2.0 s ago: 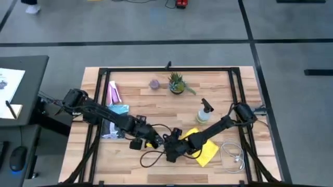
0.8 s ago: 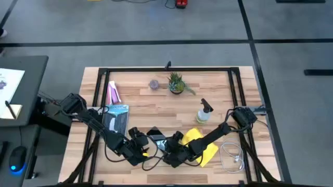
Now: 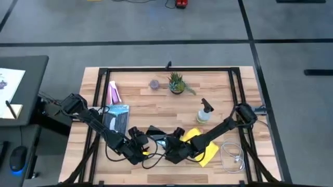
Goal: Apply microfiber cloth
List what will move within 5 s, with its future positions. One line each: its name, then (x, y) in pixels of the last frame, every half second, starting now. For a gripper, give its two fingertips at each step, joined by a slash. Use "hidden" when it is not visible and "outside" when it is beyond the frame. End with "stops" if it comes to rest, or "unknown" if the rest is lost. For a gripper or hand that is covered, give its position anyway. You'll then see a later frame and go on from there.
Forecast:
black smartphone: (159, 137) (158, 136) (157, 136) (158, 138) (159, 139) (162, 140) (164, 141) (165, 141) (164, 141) (160, 140) (157, 143)
left gripper: (149, 148)/(149, 137) (149, 148)/(149, 137) (149, 148)/(149, 137) (152, 147)/(151, 138) (154, 146)/(153, 139) (158, 146)/(158, 138) (162, 147)/(162, 138) (165, 144)/(166, 138) (164, 146)/(165, 140) (162, 143)/(164, 138) (158, 146)/(160, 141)
right gripper: (159, 144)/(165, 137) (157, 142)/(162, 133) (156, 141)/(160, 132) (152, 140)/(156, 132) (151, 140)/(154, 133) (158, 143)/(162, 136) (166, 146)/(169, 139) (164, 146)/(168, 138) (162, 140)/(165, 131) (163, 143)/(167, 134) (160, 146)/(164, 136)

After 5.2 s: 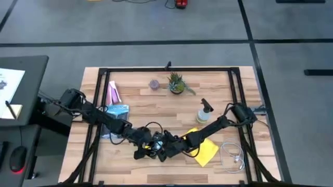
black smartphone: (156, 144) (156, 145) (155, 145) (155, 145) (156, 145) (156, 145) (157, 144) (157, 141) (158, 138) (160, 133) (160, 133)
left gripper: (157, 149)/(158, 142) (156, 149)/(157, 142) (155, 149)/(157, 142) (155, 149)/(157, 142) (156, 149)/(157, 142) (156, 150)/(157, 142) (156, 150)/(157, 141) (156, 150)/(156, 139) (156, 151)/(156, 137) (153, 147)/(150, 135) (150, 145)/(146, 132)
right gripper: (158, 146)/(162, 137) (156, 146)/(160, 136) (154, 145)/(157, 136) (153, 146)/(157, 136) (154, 146)/(156, 136) (154, 146)/(156, 136) (154, 144)/(156, 135) (153, 143)/(155, 133) (153, 140)/(156, 131) (155, 137)/(162, 126) (176, 142)/(182, 133)

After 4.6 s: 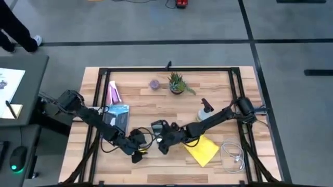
yellow microfiber cloth: (200, 148) (200, 148) (197, 145) (169, 140) (165, 134) (165, 134) (167, 135) (169, 137) (171, 138) stops
left gripper: (151, 145)/(147, 134) (149, 145)/(145, 132) (153, 145)/(150, 133) (156, 141)/(153, 131) (158, 137)/(156, 130) (159, 136)/(158, 129) (160, 137)/(158, 130) (160, 138)/(159, 131) (161, 140)/(159, 131) (163, 140)/(161, 131) (164, 140)/(161, 131)
right gripper: (156, 137)/(163, 126) (181, 143)/(187, 135) (185, 144)/(187, 141) (160, 135)/(161, 132) (157, 130)/(158, 127) (157, 131)/(158, 129) (159, 132)/(160, 130) (161, 133)/(163, 130) (163, 134)/(165, 131) (162, 133)/(164, 130) (162, 131)/(163, 129)

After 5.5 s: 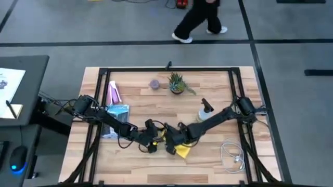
yellow microfiber cloth: (175, 142) (175, 145) (187, 153) (195, 153) (203, 153) stops
left gripper: (163, 140)/(161, 131) (163, 140)/(161, 131) (162, 138)/(161, 126) (154, 135)/(152, 123) (146, 132)/(143, 121) (133, 127)/(132, 115) (126, 120)/(126, 110) (127, 117)/(129, 108) (131, 115)/(132, 105) (132, 110)/(131, 101) (133, 106)/(130, 97)
right gripper: (163, 136)/(165, 133) (164, 140)/(165, 137) (175, 142)/(177, 139) (180, 143)/(185, 140) (184, 145)/(193, 141) (203, 138)/(207, 129) (212, 128)/(211, 124) (211, 122)/(213, 118) (207, 114)/(208, 108) stops

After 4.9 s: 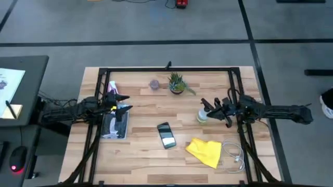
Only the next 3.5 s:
right gripper: (206, 116)/(206, 106) (206, 118)/(209, 110) (212, 124)/(215, 120) (212, 119)/(213, 116) (209, 112)/(210, 110) stops

